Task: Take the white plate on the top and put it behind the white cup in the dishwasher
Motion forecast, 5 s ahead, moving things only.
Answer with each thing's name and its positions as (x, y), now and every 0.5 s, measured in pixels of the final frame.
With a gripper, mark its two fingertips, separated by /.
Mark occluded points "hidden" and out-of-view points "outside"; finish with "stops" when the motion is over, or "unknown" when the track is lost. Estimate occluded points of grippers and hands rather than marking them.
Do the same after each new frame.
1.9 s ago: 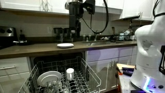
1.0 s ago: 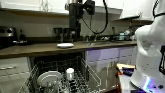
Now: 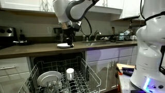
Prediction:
gripper: (74, 41)/(72, 47) (71, 40)/(69, 47) (73, 38)/(71, 45) (70, 36)/(68, 43) (65, 37)/(63, 44) (64, 39)/(62, 46) (63, 39)/(61, 46) (63, 39)/(61, 46) (63, 40)/(62, 47) (63, 42)/(62, 47) (63, 42)/(62, 47)

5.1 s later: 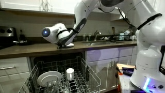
gripper: (63, 43)/(62, 46) (63, 43)/(62, 46) (63, 43)/(62, 46) (63, 42)/(63, 46) (63, 45)/(63, 46) (63, 45)/(63, 45) (62, 44)/(62, 45) (60, 43)/(59, 44) (60, 42)/(59, 45) (61, 40)/(60, 46) (62, 42)/(62, 45)

